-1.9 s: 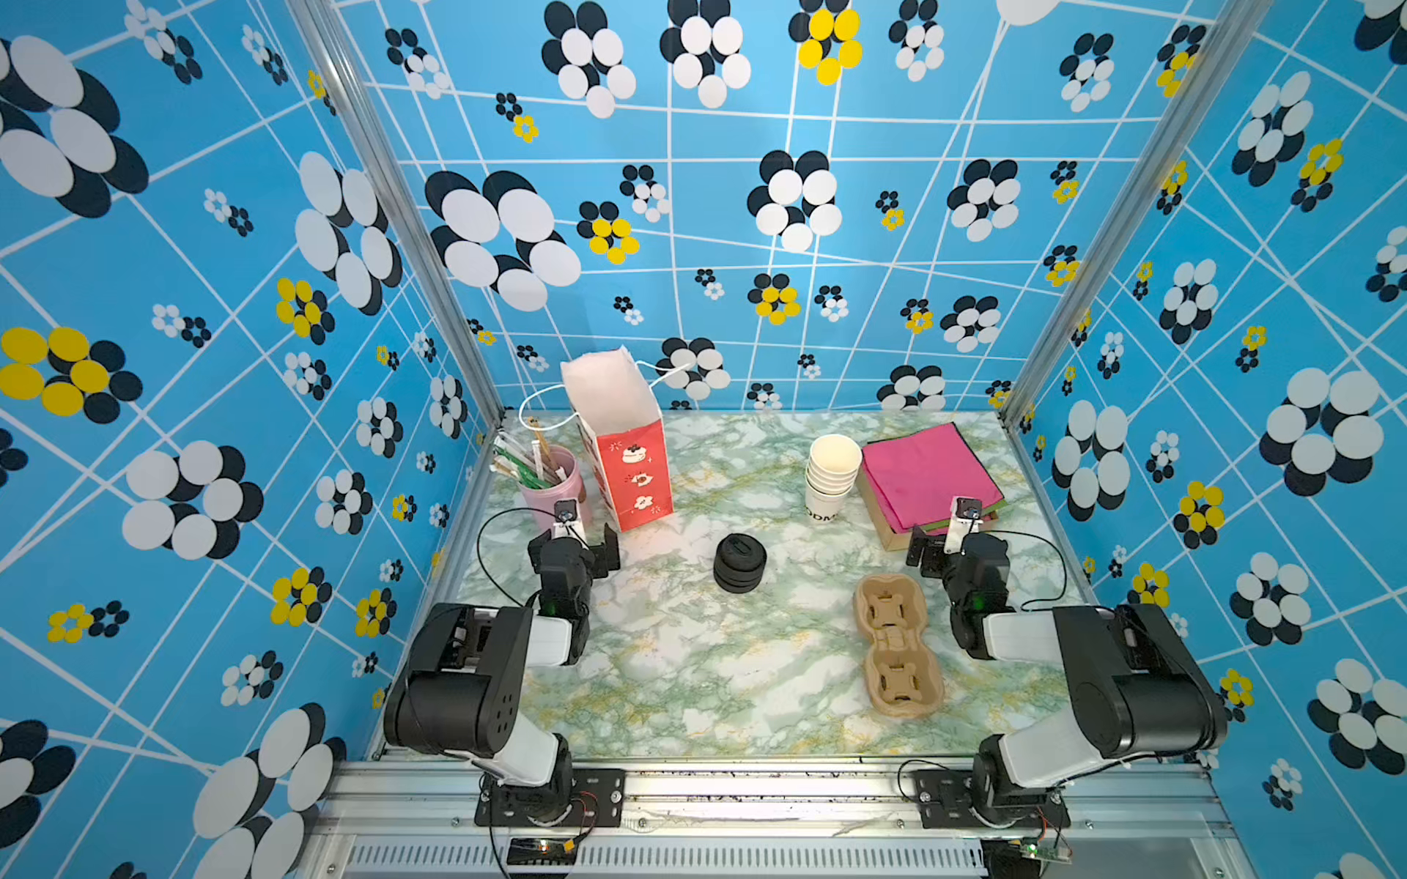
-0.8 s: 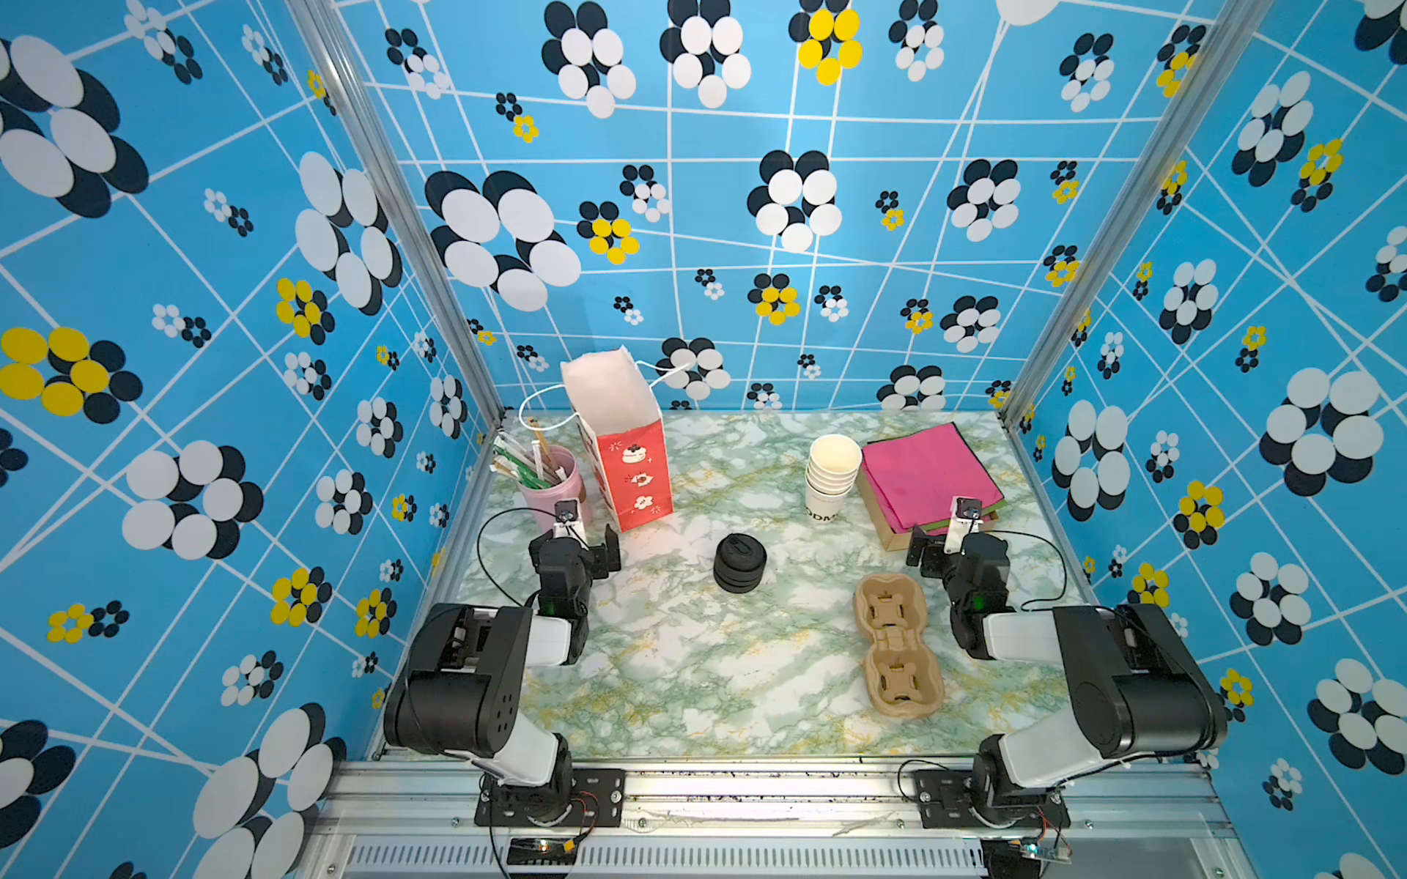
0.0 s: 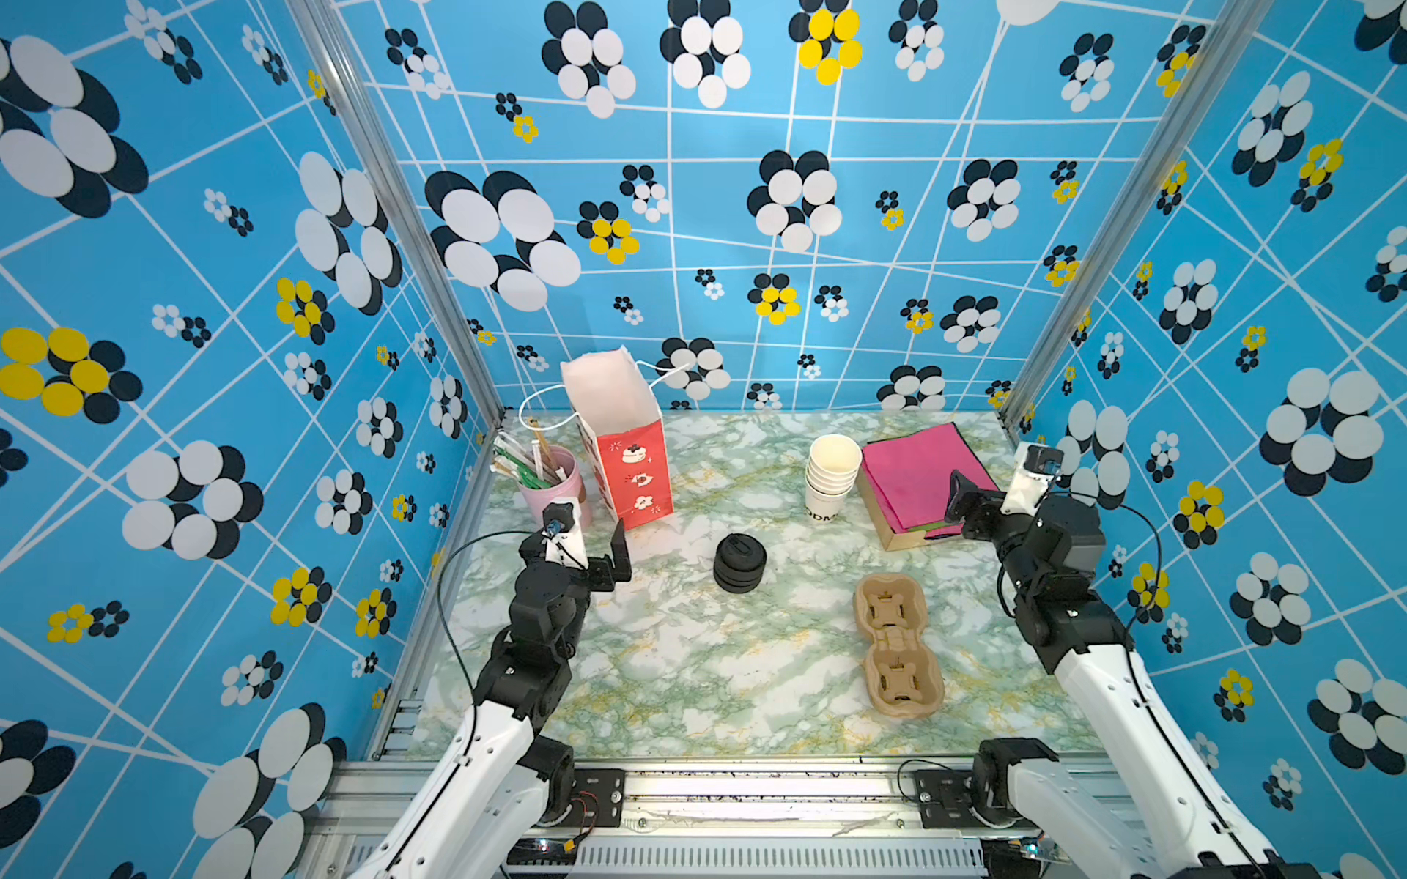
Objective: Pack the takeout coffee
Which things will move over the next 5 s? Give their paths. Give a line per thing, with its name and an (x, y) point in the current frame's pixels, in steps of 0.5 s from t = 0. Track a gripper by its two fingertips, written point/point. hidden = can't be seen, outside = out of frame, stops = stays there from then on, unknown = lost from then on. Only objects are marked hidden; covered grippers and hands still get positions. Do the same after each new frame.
stack of white paper cups: (831, 479) (831, 479) (831, 479) (831, 479) (835, 481) (835, 483) (834, 485) (833, 492) (830, 510) stops
single white paper cup: (833, 466) (833, 466) (833, 466) hidden hidden hidden hidden hidden (834, 495) stops
robot's left gripper: (558, 519)/(620, 520) (669, 540)/(716, 560) (713, 557)/(756, 578) (724, 552)/(765, 569) (732, 542)/(773, 556) (742, 510)/(785, 512) (759, 489)/(799, 482) (771, 480)/(808, 469) (776, 478)/(810, 463) (779, 478)/(813, 463) (765, 472)/(798, 456)
robot's right gripper: (953, 474)/(1012, 482) (854, 453)/(900, 439) (815, 457)/(844, 445) (811, 460)/(829, 452) (817, 464)/(822, 461) (819, 465)/(820, 464) (825, 459)/(826, 459) (820, 466)/(821, 465) (820, 491)/(821, 490) stops

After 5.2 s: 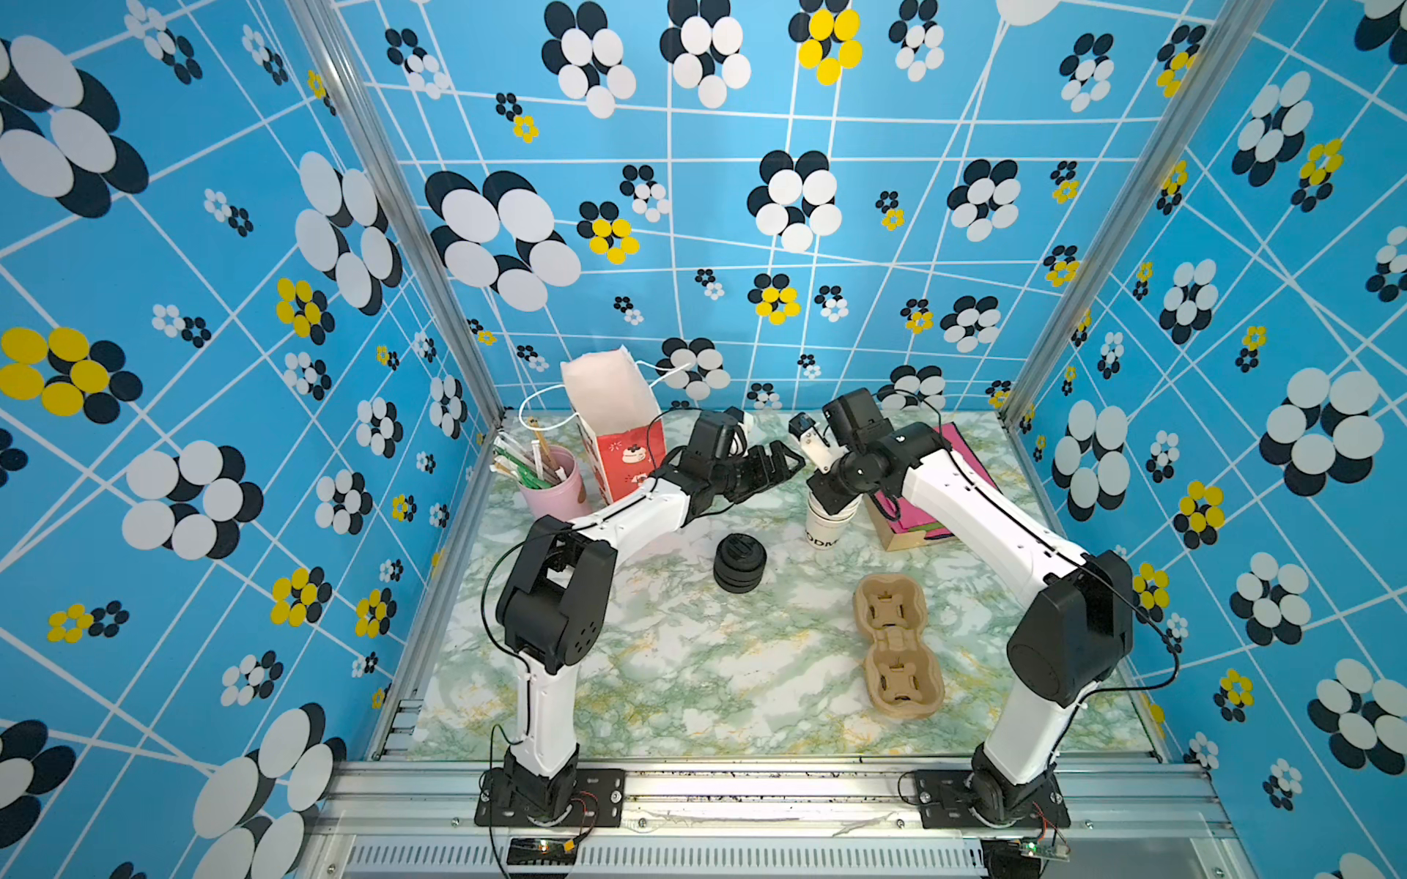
single white paper cup: (833, 494) (833, 489) (834, 482) (835, 477) hidden hidden hidden hidden (741, 657) stops
robot's left gripper: (768, 473)/(801, 456) (772, 478)/(806, 462) (756, 454)/(795, 441) (715, 474)/(761, 470) (647, 535)/(698, 533) (632, 541)/(683, 535) (635, 543)/(685, 536) (635, 547)/(684, 539) (634, 545)/(682, 538) (638, 546)/(685, 540) (649, 563)/(693, 558)
robot's right gripper: (820, 488)/(820, 487) (820, 485)/(821, 484) (824, 466)/(825, 465) (836, 447)/(838, 446) (786, 569)/(786, 567) (749, 626)/(750, 625) (738, 648)/(738, 647) (734, 660)/(738, 650) (718, 643)/(735, 605) (711, 565)/(755, 523) (720, 543)/(763, 521)

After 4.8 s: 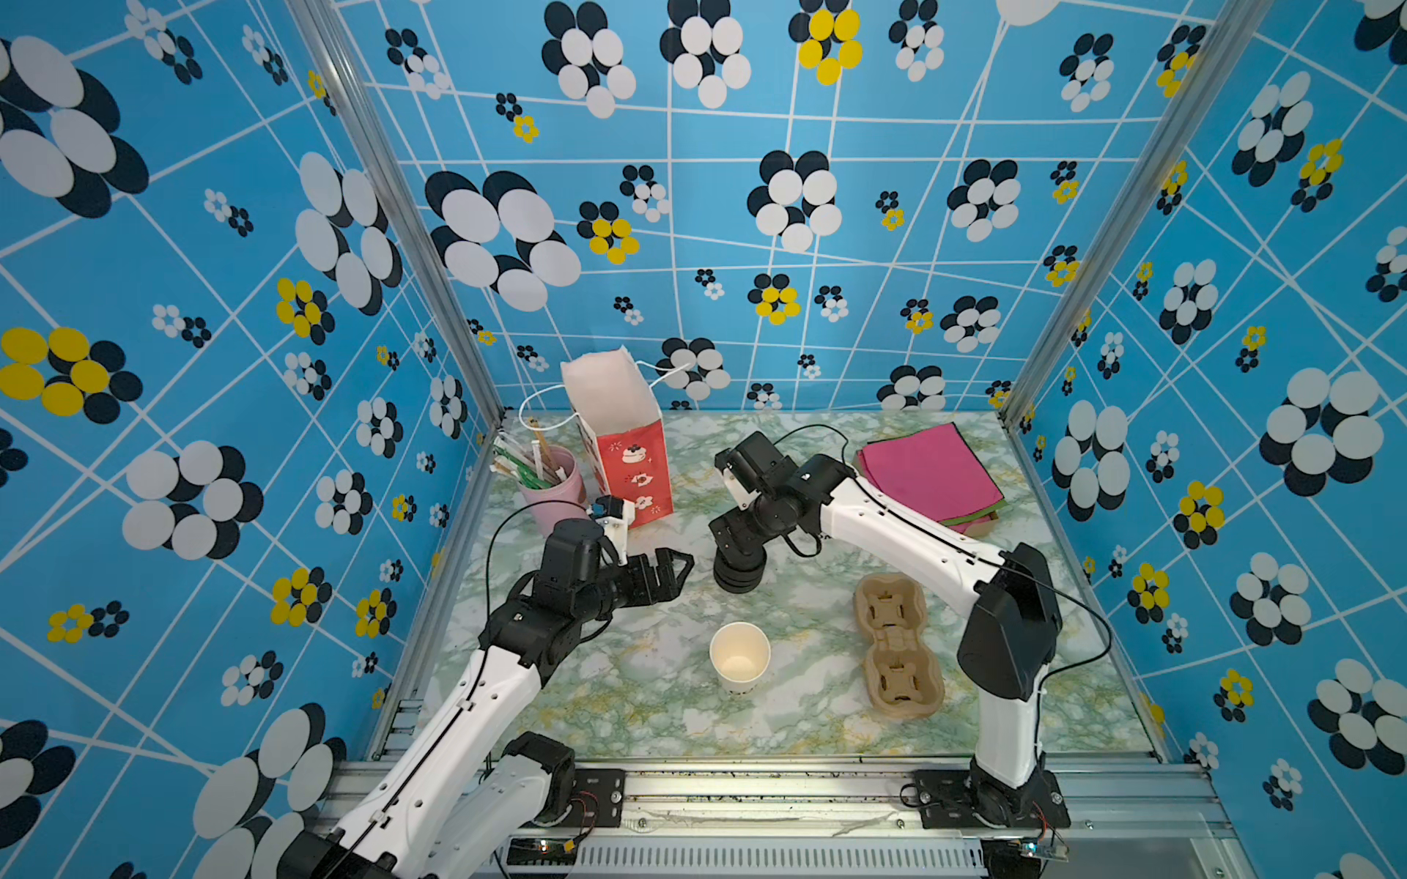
single black cup lid: (741, 554) (741, 554) (741, 554) (742, 551) (745, 544) (747, 532) (754, 509) (753, 551) (749, 611) (746, 639) (742, 645)
robot's right gripper: (719, 544)/(764, 517) (719, 553)/(760, 535) (725, 556)/(763, 542) (726, 559)/(759, 548) (729, 555)/(761, 544) (731, 543)/(763, 532) (737, 512)/(769, 499) (740, 561)/(768, 538) (742, 640)/(764, 606) (737, 658)/(758, 622) (735, 660)/(756, 625)

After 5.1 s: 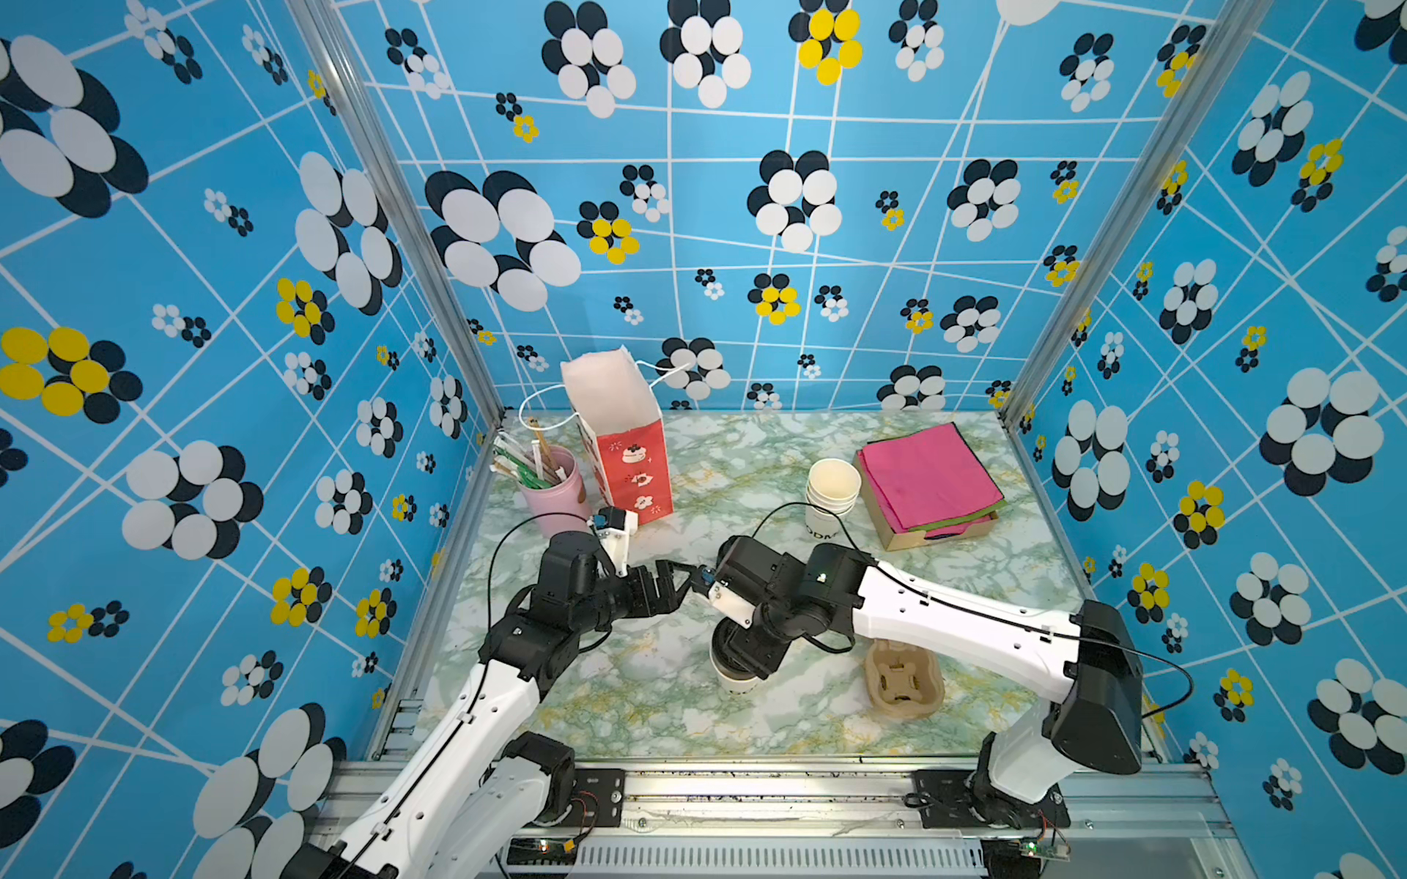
robot's left gripper: (654, 572)/(696, 569) (655, 575)/(696, 572) (655, 577)/(696, 573) (655, 579)/(696, 575) (656, 583)/(696, 577) (660, 592)/(697, 586) (690, 633)/(713, 629) stops

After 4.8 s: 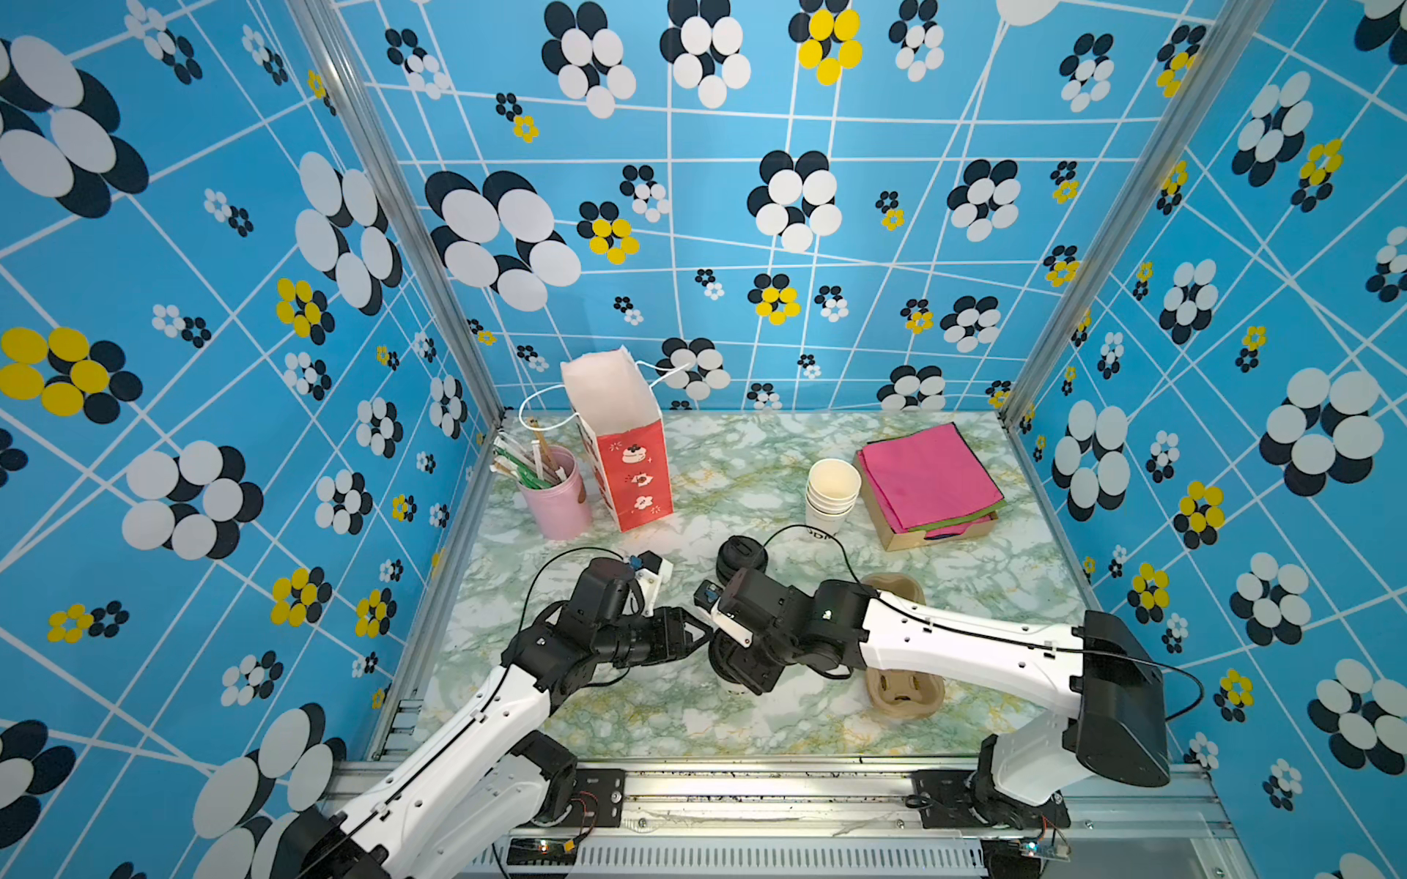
robot's left gripper: (696, 633)/(714, 629) (698, 643)/(715, 637) (706, 644)/(724, 638) (712, 652)/(732, 648) (711, 651)/(732, 650) (711, 651)/(731, 651) (712, 651)/(732, 651) (707, 645)/(731, 644) (704, 620)/(737, 621) (675, 600)/(715, 602) (669, 603)/(709, 604)
robot's right gripper: (732, 674)/(753, 639) (731, 673)/(753, 639) (731, 673)/(753, 639) (731, 673)/(753, 639) (729, 671)/(753, 635) (727, 670)/(757, 629) (747, 673)/(782, 624) (764, 661)/(803, 613) (764, 624)/(810, 584) (728, 570)/(777, 543) (718, 575)/(759, 541)

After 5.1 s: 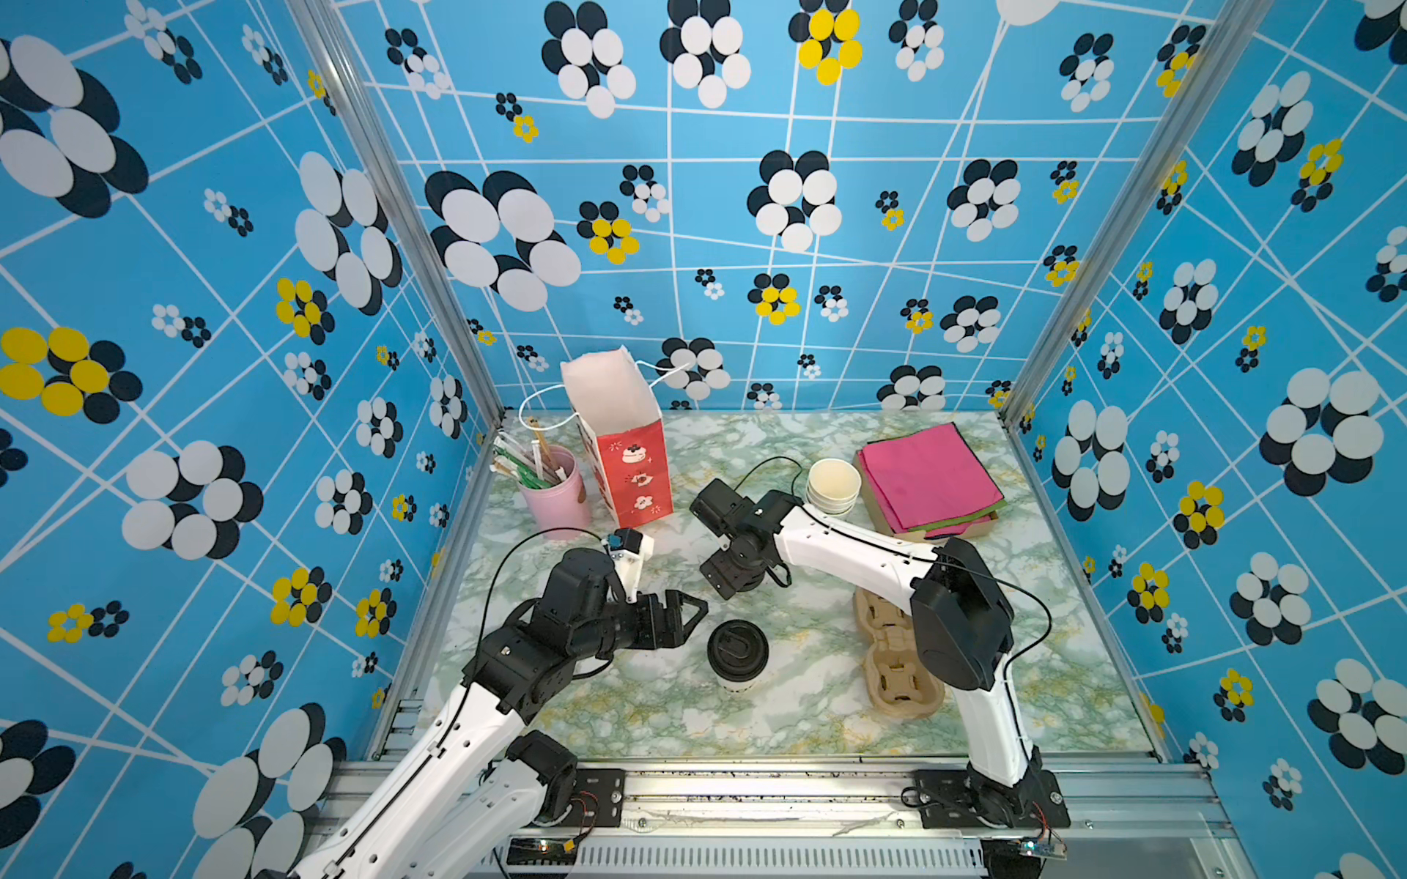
stack of black cup lids: (739, 565) (743, 565) (761, 545) (769, 538) stops
robot's left gripper: (667, 604)/(708, 604) (666, 601)/(706, 600) (665, 605)/(705, 603) (666, 603)/(705, 601) (664, 601)/(703, 600) (661, 602)/(701, 603) (655, 596)/(701, 601) (640, 594)/(687, 595) stops
robot's right gripper: (720, 580)/(760, 544) (723, 580)/(758, 541) (736, 556)/(764, 516) (740, 531)/(765, 490) (718, 510)/(753, 472) (735, 522)/(776, 477) (755, 656)/(775, 601) (733, 685)/(746, 626) (731, 679)/(744, 624) stops

